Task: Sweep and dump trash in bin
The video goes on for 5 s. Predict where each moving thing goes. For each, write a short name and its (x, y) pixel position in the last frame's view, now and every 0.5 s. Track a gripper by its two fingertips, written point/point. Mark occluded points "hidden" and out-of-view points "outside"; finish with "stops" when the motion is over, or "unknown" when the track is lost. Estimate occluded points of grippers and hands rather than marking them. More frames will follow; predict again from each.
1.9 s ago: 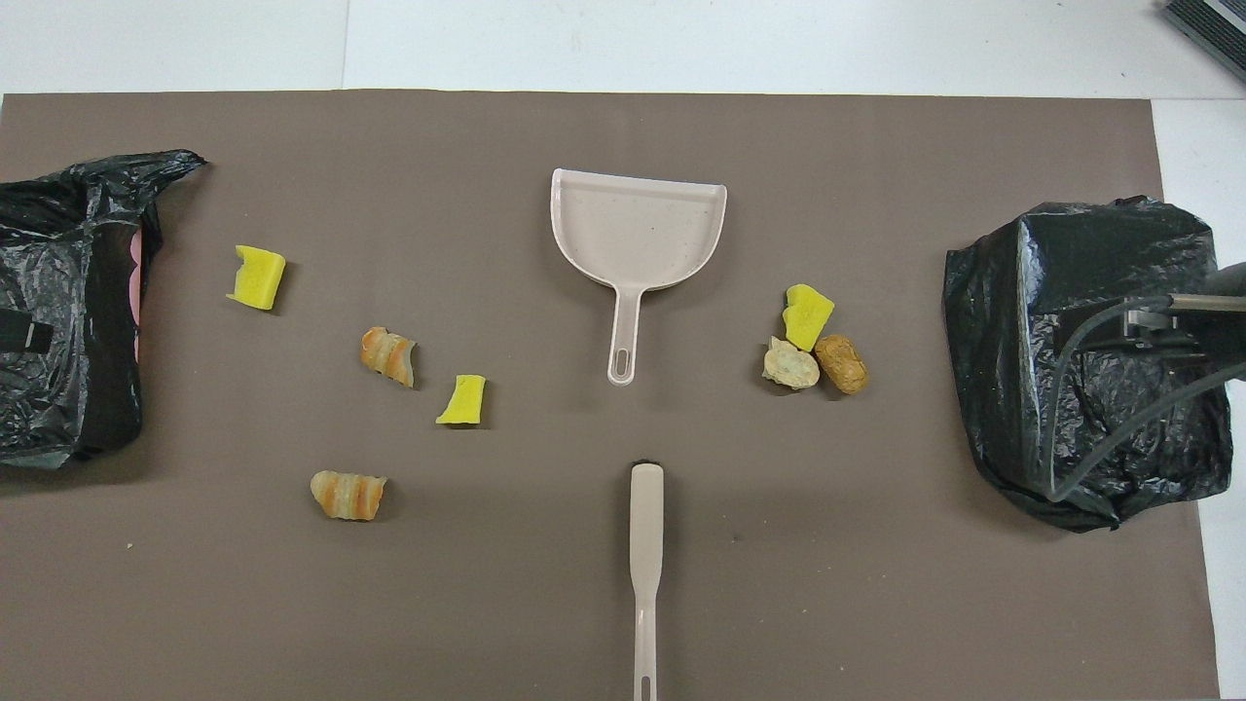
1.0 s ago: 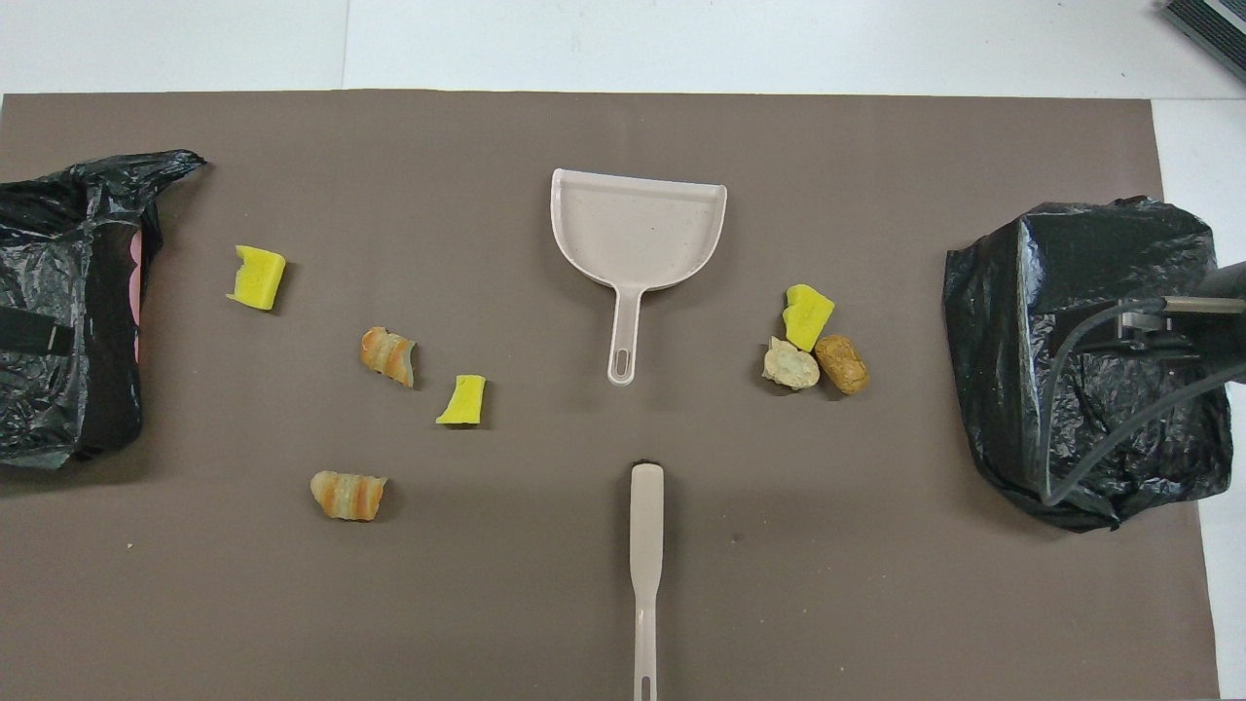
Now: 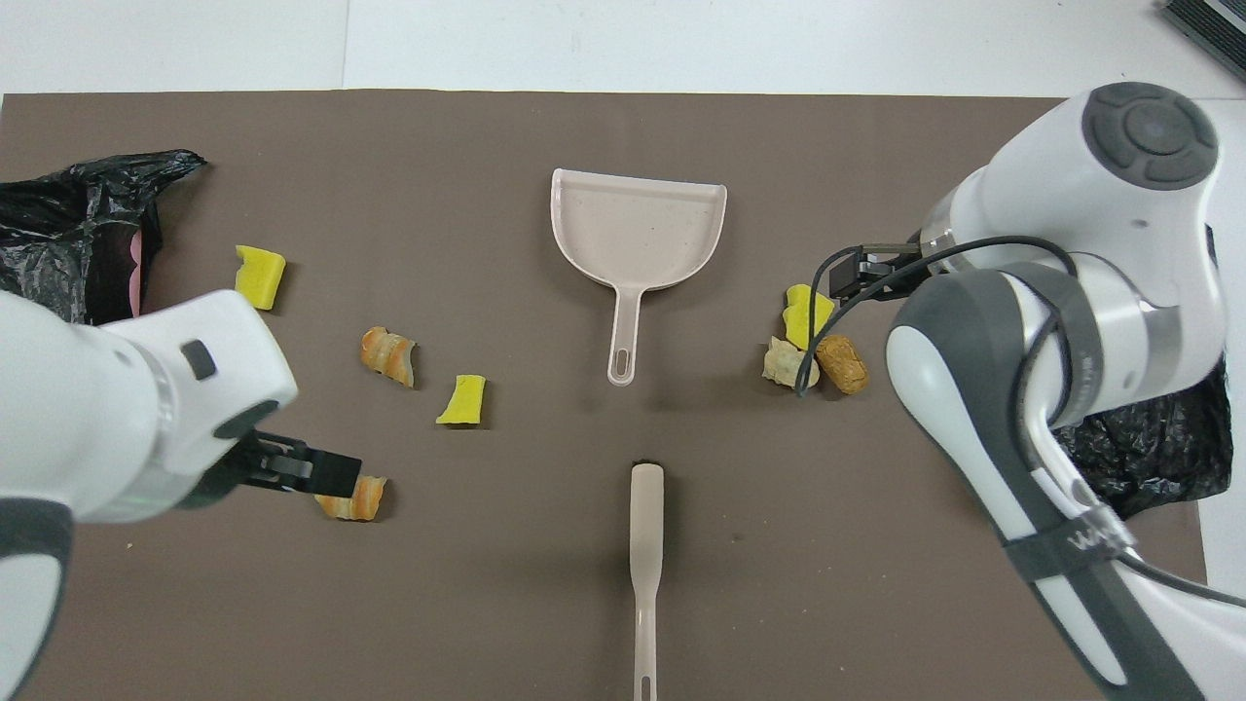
pale pink dustpan: (635, 249) (635, 249) (635, 249) (635, 249) (635, 249) (639, 240) (629, 218) (624, 210) (624, 259) (605, 368) (594, 396)
beige hand brush: (646, 580) (646, 580) (646, 580) (646, 580) (646, 580) (629, 575) (562, 546) (459, 476) (331, 392) (204, 320) (186, 320)
robot's left gripper: (335, 474)/(227, 453) (507, 585)/(411, 568) (622, 637)/(540, 624) (674, 652)/(598, 643) (684, 648)/(611, 642) (644, 642)/(620, 641) (576, 612)/(554, 614) (395, 484)/(371, 486) (248, 394)/(224, 396) (175, 360)/(152, 360) (166, 368)/(144, 365)
robot's right gripper: (924, 301)/(841, 297) (820, 285)/(743, 278) (688, 305)/(617, 292) (658, 330)/(587, 321) (646, 331)/(601, 325) (631, 328)/(607, 325) (655, 295)/(632, 297) (696, 312)/(673, 323) (726, 372)/(714, 394) (706, 420)/(697, 443) (702, 419)/(692, 441)

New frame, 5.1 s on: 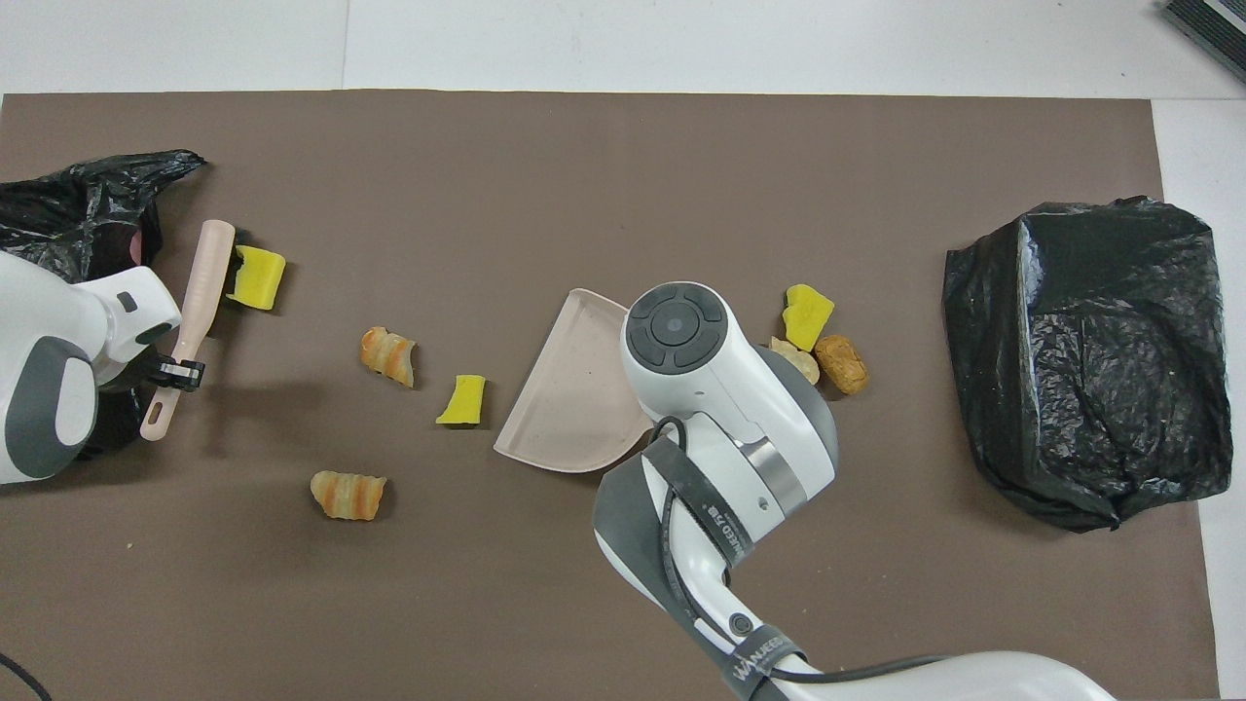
pale pink dustpan: (592, 393) (584, 401) (582, 401) (583, 399) (589, 401) (596, 406) (583, 409) (562, 421) (555, 433) stops
beige hand brush: (193, 327) (226, 352) (316, 401) (365, 421) (430, 433) (490, 455) (451, 498) (371, 531) (311, 550) (323, 543) (389, 482)
larger yellow sponge piece: (257, 276) (284, 300) (356, 337) (392, 350) (458, 359) (530, 370) (517, 399) (489, 438) (486, 456) (489, 465) (492, 466)
small striped croissant piece: (387, 356) (387, 356) (407, 364) (436, 373) (499, 379) (571, 386) (568, 394) (545, 404) (536, 416) stops
small yellow and green sponge piece: (463, 401) (463, 401) (463, 401) (472, 401) (524, 406) (586, 417) (579, 427) (558, 436) (553, 447) stops
larger striped croissant piece: (349, 495) (349, 495) (349, 495) (349, 495) (349, 495) hidden hidden hidden (349, 495) (374, 486) (425, 464)
robot's left gripper: (178, 378)/(157, 375) (248, 419)/(227, 417) (330, 455)/(310, 457) (405, 478)/(384, 483) (498, 511)/(478, 516) (517, 495)/(496, 497) (462, 572)/(439, 574) (378, 585)/(355, 594) (330, 597)/(307, 610) (348, 591)/(327, 602) (438, 507)/(420, 518)
robot's right gripper: (699, 419)/(688, 441) (687, 429)/(676, 452) (687, 428)/(677, 451) (688, 430)/(677, 452) (697, 445)/(686, 467) (698, 446)/(686, 467) (693, 451)/(680, 472) (663, 454)/(651, 476) stops

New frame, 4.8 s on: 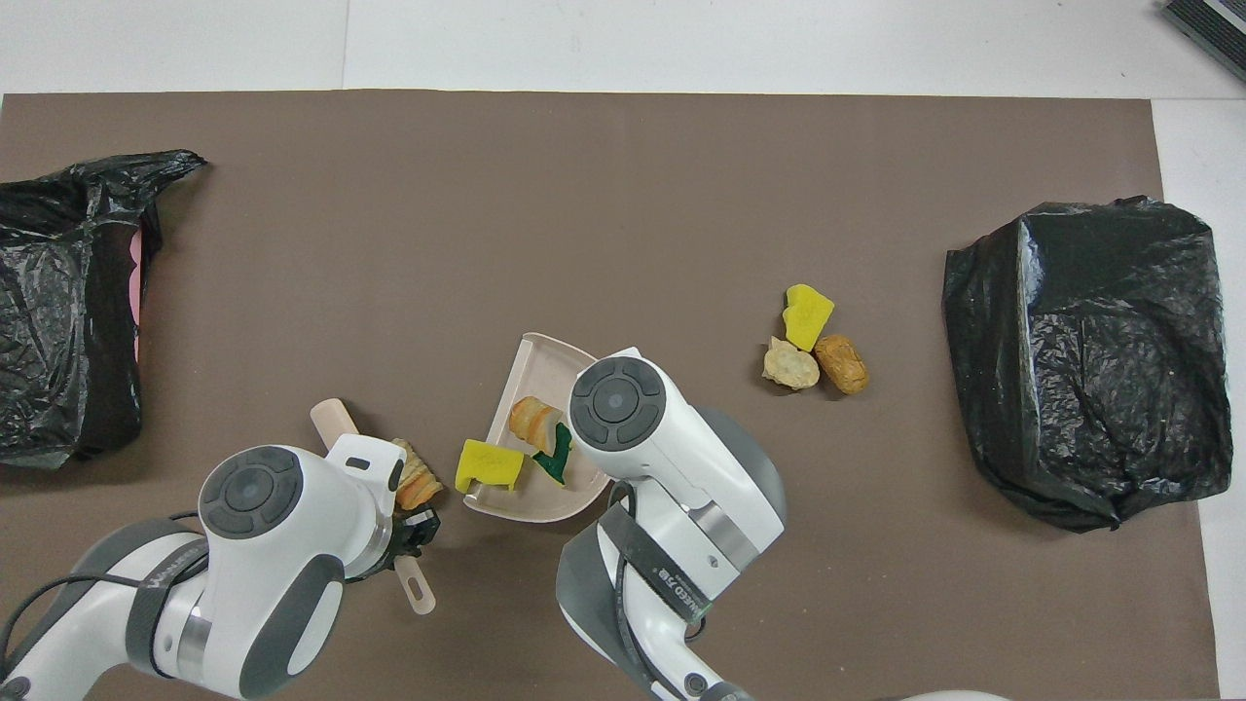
beige hand brush: (372, 504) (411, 453) (447, 418) (405, 464) (380, 493) (440, 518) (489, 502) (487, 489) (469, 458) (393, 440) (440, 461)
larger yellow sponge piece: (489, 465) (495, 467) (496, 471) (498, 478) (498, 479) (502, 479) (545, 473) (547, 467) (516, 460) (506, 442) (508, 444)
small striped croissant piece: (533, 423) (533, 423) (535, 423) (535, 428) (535, 428) (535, 428) (553, 430) (557, 426) (559, 423) (555, 413) (555, 413)
small yellow and green sponge piece: (553, 454) (553, 454) (553, 454) (556, 457) (557, 458) (557, 458) (592, 452) (594, 452) (596, 450) (586, 440) (586, 440)
larger striped croissant piece: (409, 475) (446, 450) hidden (452, 454) (450, 458) (467, 444) (512, 428) (514, 421) (500, 399) (485, 386) (495, 386)
robot's left gripper: (410, 547)/(391, 558) (467, 480)/(450, 491) (498, 452)/(480, 462) (433, 514)/(412, 522) (403, 562)/(381, 569) (462, 569)/(442, 574) (507, 557)/(486, 561) (492, 525)/(471, 528) (457, 510)/(436, 511) (392, 498)/(372, 495) (434, 519)/(415, 514)

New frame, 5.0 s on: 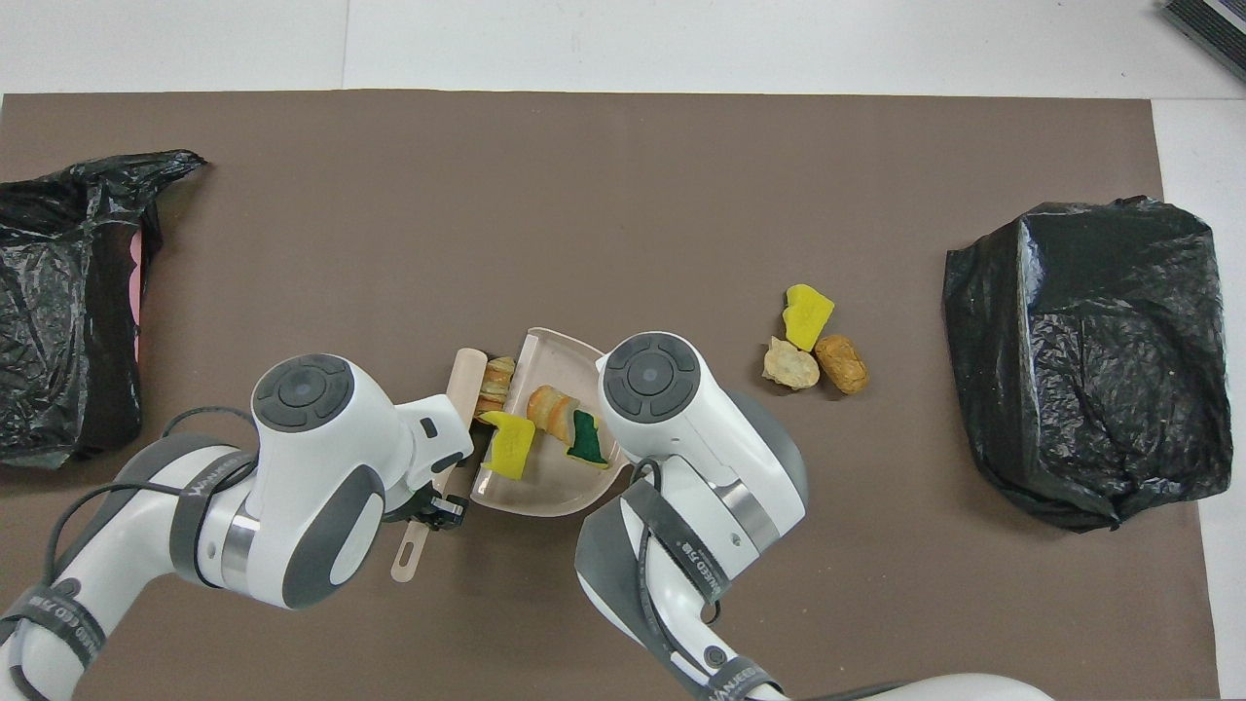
pale pink dustpan: (565, 434) (565, 434) (567, 432) (576, 414) (610, 369) (685, 296) (787, 241) (966, 253) (1189, 342) (1210, 370) (1200, 368)
beige hand brush: (440, 461) (479, 483) (500, 487) (458, 505) (444, 535) (484, 586) (540, 639) (575, 664) (580, 654) stops
larger yellow sponge piece: (508, 444) (532, 452) (553, 454) (559, 438) (587, 397) (656, 327) (754, 273) (941, 288) (1165, 381) (1147, 415) (1137, 435)
small striped croissant piece: (555, 413) (567, 411) (580, 409) (590, 393) (622, 351) (696, 281) (802, 231) (987, 243) (1206, 322) (1173, 343) (1117, 359)
small yellow and green sponge piece: (586, 440) (598, 436) (602, 440) (613, 423) (645, 383) (717, 319) (815, 272) (999, 287) (1230, 359) (1221, 360) (1172, 378)
larger striped croissant piece: (495, 386) (520, 395) (553, 399) (548, 379) (570, 332) (644, 254) (751, 195) (933, 209) (1141, 300) (1108, 332) (1059, 333)
robot's left gripper: (434, 519)/(415, 514) (479, 548)/(460, 543) (495, 553)/(475, 547) (441, 567)/(419, 564) (456, 590)/(432, 593) (499, 666)/(475, 669) outside outside outside stops
robot's right gripper: (673, 450)/(666, 473) (673, 450)/(666, 473) (673, 450)/(665, 474) (675, 445)/(667, 469) (708, 410)/(698, 433) (807, 339)/(792, 363) (983, 301)/(967, 323) (1211, 328)/(1198, 352) outside outside outside

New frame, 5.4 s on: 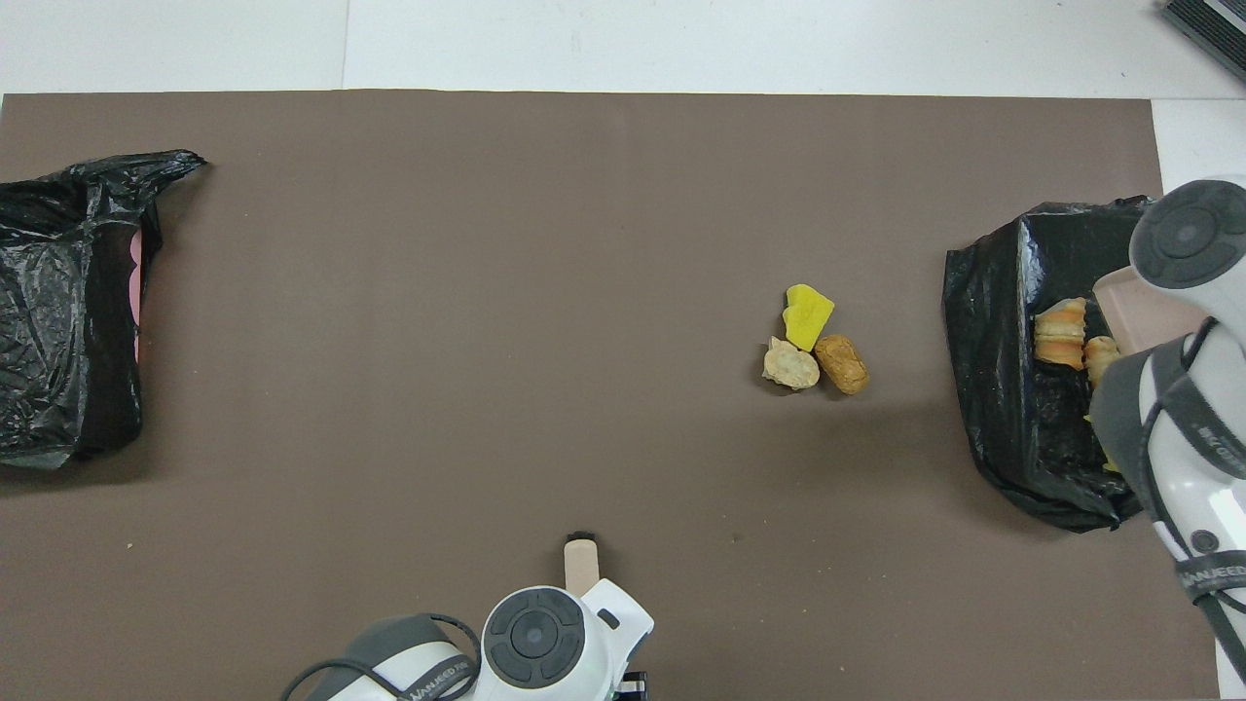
pale pink dustpan: (1182, 362) hidden hidden (984, 281) (768, 242) (644, 270) (580, 290) (558, 305) stops
robot's left gripper: (614, 666)/(555, 669) (528, 508)/(448, 503) (389, 357)/(303, 346) (240, 300)/(129, 287) (177, 334)/(59, 321) (126, 332)/(11, 316) (117, 333)/outside (115, 335)/outside (118, 339)/outside (118, 325)/outside (234, 282)/(126, 256)
robot's right gripper: outside outside (1234, 268)/(1229, 307) (1021, 330)/(1001, 359) (839, 351)/(811, 361) (645, 375)/(619, 375) (586, 382)/(562, 380) (567, 397)/(542, 396) (594, 388)/(520, 384) (652, 449)/(565, 448) (629, 616)/(544, 617)

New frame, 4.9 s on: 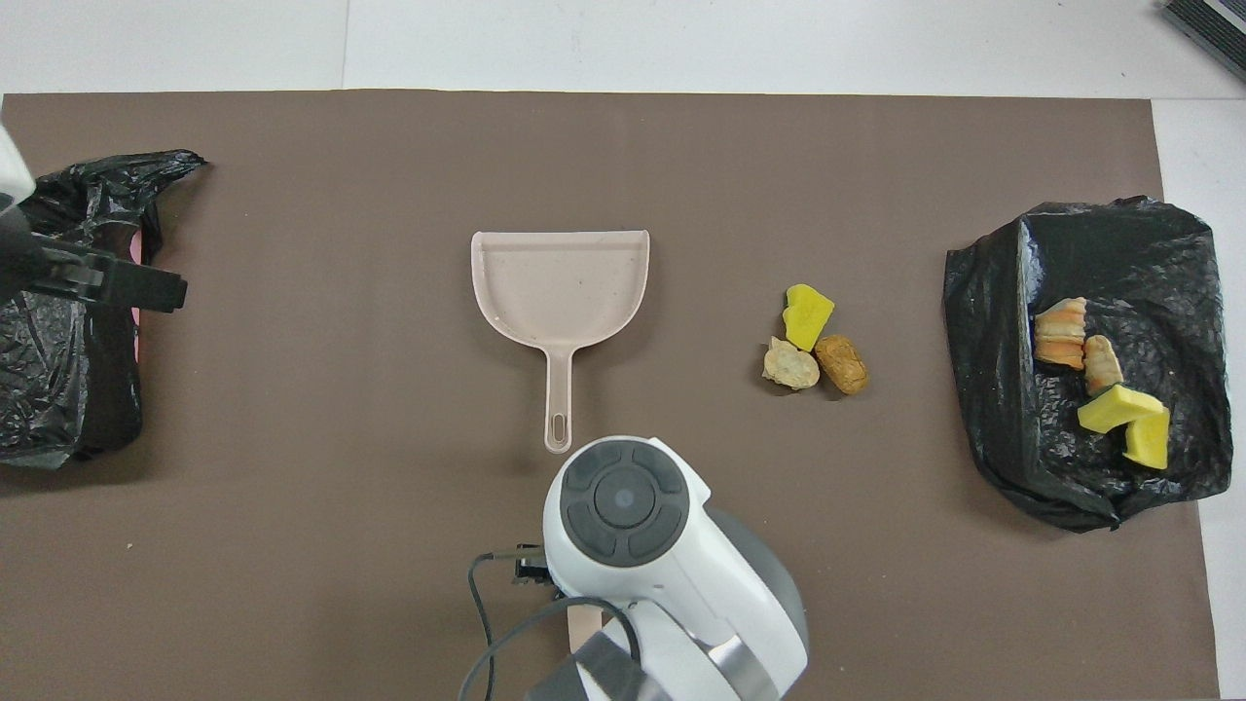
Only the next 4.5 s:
pale pink dustpan: (561, 312) (561, 312) (561, 312) (561, 312) (561, 312) (561, 312) (561, 312) (566, 307) (552, 310) (534, 332)
beige hand brush: (586, 650) (586, 650) (586, 650) (590, 637) (598, 614) (682, 526) (837, 408) (889, 374) (847, 381) (798, 380)
notched yellow sponge piece: (806, 315) (806, 315) (806, 315) (806, 315) (806, 315) (806, 315) (806, 315) (806, 315) (775, 321) (729, 327)
pale bread chunk: (788, 364) (788, 364) (788, 364) (788, 364) (788, 364) (788, 364) (788, 364) (788, 364) (762, 371) (710, 386)
golden brown nugget: (841, 362) (841, 362) (841, 362) (841, 362) (841, 362) (841, 362) (841, 362) (841, 362) (808, 369) (755, 382)
robot's left gripper: (172, 293)/(56, 269) (369, 287)/(276, 262) (537, 333)/(460, 316) (579, 367)/(506, 356) (574, 376)/(502, 370) (579, 381)/(512, 376) (574, 393)/(531, 389) (564, 395)/(539, 392) (502, 389)/(479, 377) (449, 392)/(434, 371)
robot's right gripper: (636, 570)/(550, 572) (619, 691)/(541, 692) outside outside outside (678, 601)/(655, 599) (848, 477)/(825, 480) (960, 410)/(939, 419) (891, 429)/(871, 435) (783, 451)/(763, 454)

